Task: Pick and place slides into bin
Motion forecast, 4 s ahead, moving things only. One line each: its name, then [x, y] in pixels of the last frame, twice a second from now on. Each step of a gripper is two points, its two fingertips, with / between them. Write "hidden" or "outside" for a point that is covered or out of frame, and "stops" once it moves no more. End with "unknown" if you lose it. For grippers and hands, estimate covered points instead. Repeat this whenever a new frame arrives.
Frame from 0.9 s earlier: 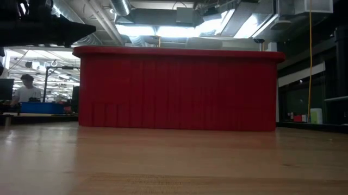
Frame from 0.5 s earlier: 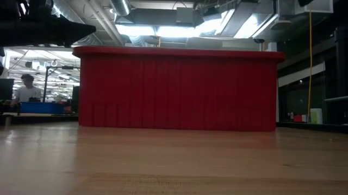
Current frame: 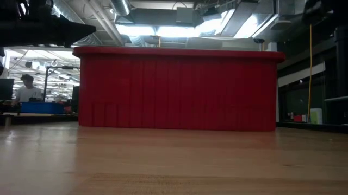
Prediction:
robot's right gripper: outside outside outside [296, 13]/[296, 13] [279, 20]/[279, 21] [273, 31]/[273, 31] stops

